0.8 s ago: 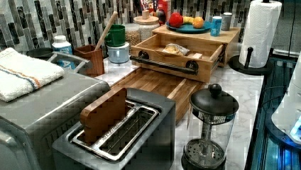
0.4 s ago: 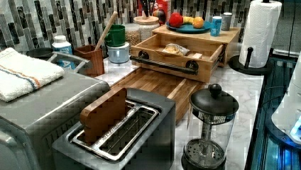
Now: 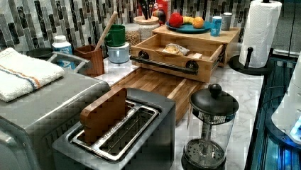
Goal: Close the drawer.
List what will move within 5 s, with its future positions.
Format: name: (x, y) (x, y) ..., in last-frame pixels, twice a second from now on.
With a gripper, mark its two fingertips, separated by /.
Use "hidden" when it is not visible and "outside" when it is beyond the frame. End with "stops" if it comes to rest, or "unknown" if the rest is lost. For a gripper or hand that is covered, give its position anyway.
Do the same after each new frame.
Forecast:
wooden drawer with black handle: (177, 57) (177, 57) (177, 57) (177, 57) (177, 57) (177, 57) (177, 57) (178, 57) (182, 54) (185, 51) (188, 49)
black robot gripper: (146, 20)/(150, 18) (144, 32)/(160, 24) (152, 44)/(165, 34) (149, 50)/(154, 46) (142, 55)/(145, 53) (145, 62)/(147, 60) (153, 70)/(156, 69) (161, 76)/(163, 74) (166, 72)/(168, 70) (171, 67)/(173, 65) (174, 64)/(176, 62)

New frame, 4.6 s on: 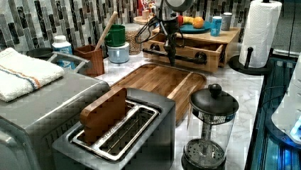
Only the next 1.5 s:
wooden drawer with black handle: (186, 51) (189, 49) (191, 47) (193, 45)
black robot gripper: (172, 66)/(174, 64) (175, 63)/(177, 62) (178, 61)/(180, 59) (181, 58)/(183, 56)

